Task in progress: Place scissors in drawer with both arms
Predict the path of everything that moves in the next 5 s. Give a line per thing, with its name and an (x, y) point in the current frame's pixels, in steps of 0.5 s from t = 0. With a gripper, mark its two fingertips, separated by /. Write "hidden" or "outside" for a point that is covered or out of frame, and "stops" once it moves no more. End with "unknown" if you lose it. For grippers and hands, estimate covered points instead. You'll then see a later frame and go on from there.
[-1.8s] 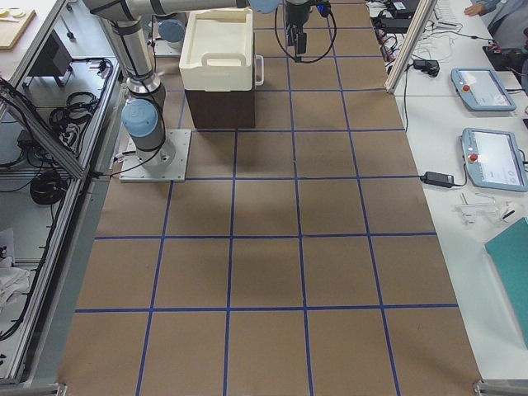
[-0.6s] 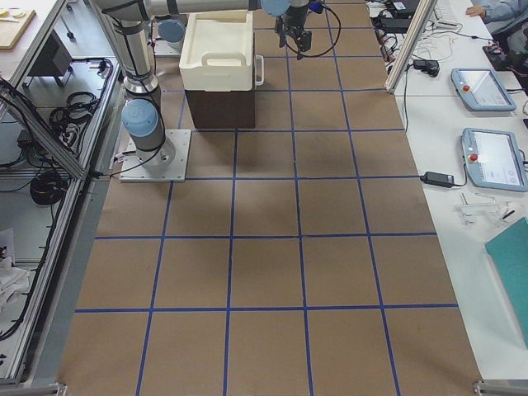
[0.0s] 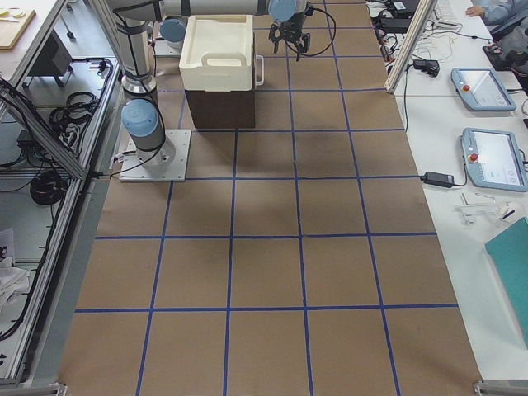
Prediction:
robot's left gripper: outside outside outside outside outside (308, 1)/(294, 4) (314, 6)/(299, 8) (315, 11)/(301, 13) (313, 14)/(303, 15) (311, 15)/(305, 15) (312, 9)/(307, 10)
robot's right gripper: (277, 53)/(297, 61) (271, 56)/(292, 62) (269, 61)/(289, 67) (264, 64)/(284, 71) (262, 65)/(282, 71) (259, 67)/(278, 73) (259, 69)/(278, 76) (258, 70)/(277, 77) (259, 72)/(277, 78) stops

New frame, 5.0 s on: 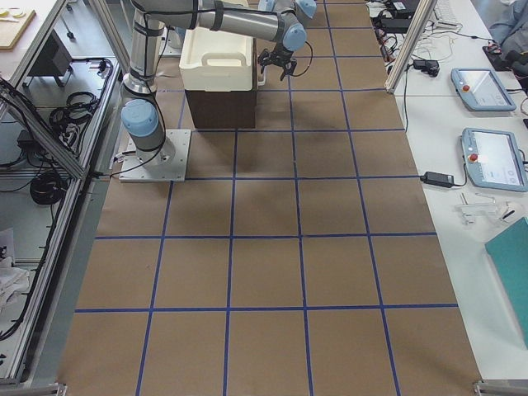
wooden drawer with white handle: (236, 73) (239, 73) (244, 73) (249, 73) (253, 73) (258, 74) (262, 74) (266, 74) (269, 74) (272, 74) (276, 74)
robot's left gripper: (312, 10)/(307, 10) (313, 2)/(307, 2) outside outside stops
robot's right gripper: (261, 74)/(280, 80) (265, 74)/(283, 79) (269, 74)/(288, 78) (275, 74)/(294, 78) (280, 75)/(298, 79) (283, 76)/(302, 80) (288, 75)/(307, 79) (291, 75)/(309, 79) (295, 76)/(313, 79) (300, 75)/(319, 78) (301, 75)/(320, 78)

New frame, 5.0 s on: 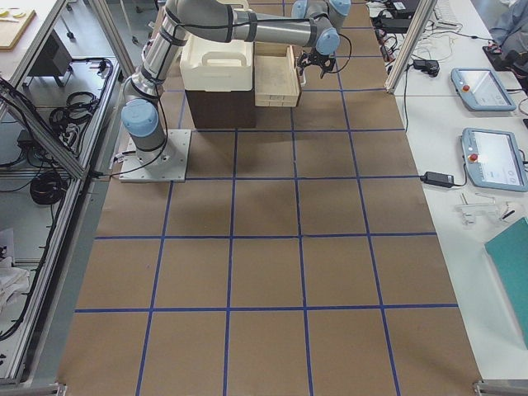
orange and grey scissors: hidden hidden hidden hidden hidden (292, 38) (285, 45) (281, 52) (278, 59) (276, 66) (276, 66)
robot's left gripper: outside outside outside outside (312, 2)/(305, 2) (306, 21)/(299, 21) (293, 40)/(286, 40) (282, 51)/(275, 51) (280, 55)/(273, 54) (282, 56)/(272, 55) (291, 44)/(271, 46)
robot's right gripper: (301, 75)/(320, 78) (302, 75)/(321, 79) (303, 75)/(322, 78) (305, 65)/(325, 68) (304, 48)/(326, 53) (290, 45)/(312, 54) (285, 45)/(303, 57) stops

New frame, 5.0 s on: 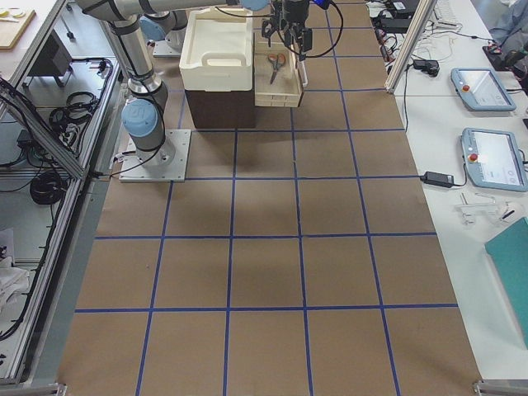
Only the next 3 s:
robot's left gripper: (291, 44)/(271, 46) (306, 11)/(291, 20) outside/(302, 0) outside outside outside outside

